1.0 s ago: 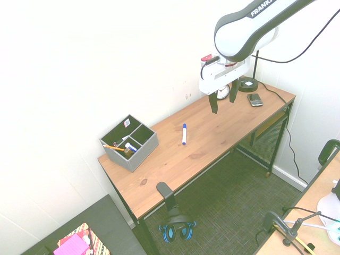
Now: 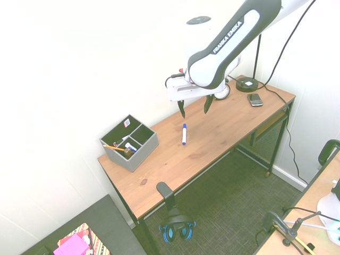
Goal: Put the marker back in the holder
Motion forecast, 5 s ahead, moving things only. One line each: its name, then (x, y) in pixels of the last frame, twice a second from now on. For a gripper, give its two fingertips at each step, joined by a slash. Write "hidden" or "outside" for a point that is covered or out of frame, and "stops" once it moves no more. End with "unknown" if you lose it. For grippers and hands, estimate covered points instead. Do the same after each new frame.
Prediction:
blue and white marker: (184, 134) (184, 134) (184, 134) (184, 134) (184, 134) (183, 134) (168, 133) (151, 132) (139, 132) (140, 137) (144, 141)
robot gripper: (184, 118)/(205, 114) (177, 125)/(198, 123) (175, 134)/(195, 133) (177, 139)/(193, 138) (179, 140)/(190, 139) (182, 141)/(186, 141) (165, 138)/(170, 139) (148, 135)/(152, 136) (134, 134)/(139, 136) (133, 137)/(140, 139) (129, 134)/(144, 139)

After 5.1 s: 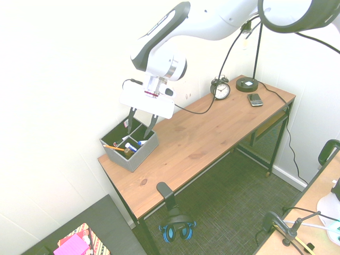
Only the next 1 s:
robot gripper: (129, 134)/(144, 139) (150, 129)/(172, 129) (187, 114)/(202, 106)

